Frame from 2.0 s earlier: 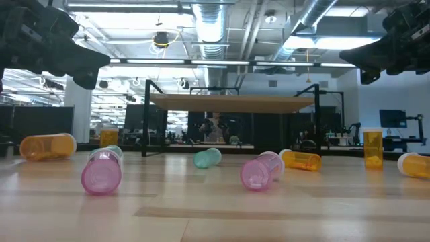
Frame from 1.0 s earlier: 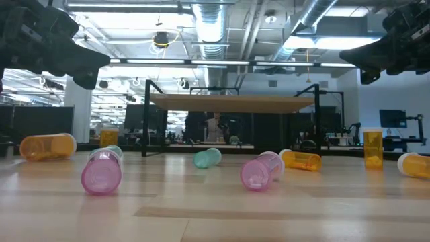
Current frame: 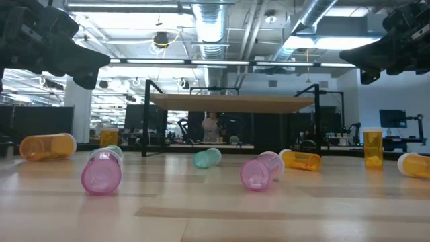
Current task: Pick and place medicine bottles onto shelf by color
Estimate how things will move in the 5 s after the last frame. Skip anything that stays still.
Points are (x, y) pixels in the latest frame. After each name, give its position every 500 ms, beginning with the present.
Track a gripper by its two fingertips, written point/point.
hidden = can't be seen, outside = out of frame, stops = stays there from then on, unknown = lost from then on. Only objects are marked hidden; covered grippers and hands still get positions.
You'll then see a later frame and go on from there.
robot's right gripper: (340, 59)/(339, 59) (340, 59)/(339, 60) (350, 5)/(348, 7) outside outside (341, 42)/(337, 51) (349, 79)/(342, 82) (362, 93)/(353, 97) (372, 110)/(361, 112) (377, 134)/(365, 130) (374, 130)/(363, 128)

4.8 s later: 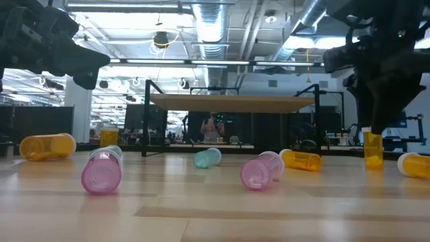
small amber pill bottle: (373, 149) (373, 148) (376, 148) (379, 149) (379, 149) (378, 149) (361, 135) (340, 117) (307, 86) (287, 69) (282, 73)
robot's right gripper: (375, 133)/(363, 130) (369, 130)/(361, 129) (375, 122)/(368, 125) (382, 128)/(373, 130) (382, 141)/(373, 141) (380, 139)/(373, 140) (380, 139)/(373, 140) (349, 114)/(344, 116) (302, 71)/(300, 74) (286, 59)/(288, 62) (273, 68)/(276, 70)

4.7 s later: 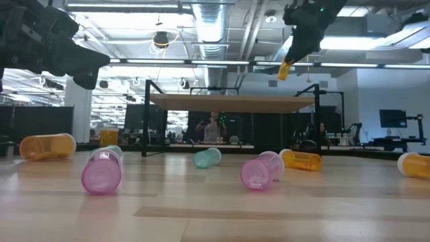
small amber pill bottle: (285, 68) (281, 77) (278, 85) (278, 90) (277, 90) (274, 93) (275, 95) stops
robot's right gripper: (284, 62)/(286, 64) (275, 71)/(278, 73) (277, 84)/(281, 86) (274, 84)/(279, 85) (277, 85)/(281, 86) (276, 92)/(281, 93) (275, 92)/(280, 93) (275, 92)/(281, 94) (272, 89)/(280, 92) (279, 59)/(287, 64) (296, 14)/(298, 26)

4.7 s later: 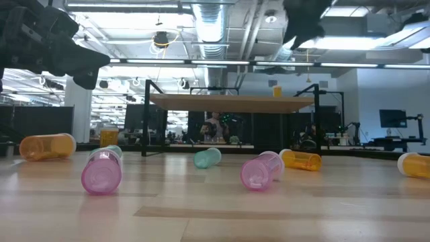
robot's left gripper: (108, 61)/(108, 61) (108, 61)/(108, 61) (108, 61)/(108, 61) (109, 61)/(109, 61) (115, 21)/(115, 21) outside outside outside (170, 7)/(168, 1) (174, 12)/outside (173, 15)/(169, 3)
robot's right gripper: (283, 42)/(291, 48) outside/(305, 9) outside outside outside outside outside outside (357, 68)/(358, 83) (393, 63)/(391, 81) (419, 137)/(425, 139)

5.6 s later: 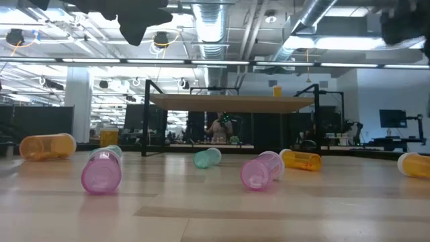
large amber pill bottle: (422, 166) (422, 166) (422, 166) (423, 166) (422, 166) (418, 162) (386, 114) (312, 1) hidden hidden hidden
robot's left gripper: (172, 18)/(167, 6) (173, 20)/(169, 8) (173, 20)/(170, 8) (174, 22)/(172, 11) (174, 21)/(172, 11) (174, 21)/(172, 11) (174, 21)/(172, 10) outside outside outside outside
robot's right gripper: (425, 116)/outside outside outside outside outside outside (397, 132)/(399, 134) (302, 1)/(303, 13) outside outside outside

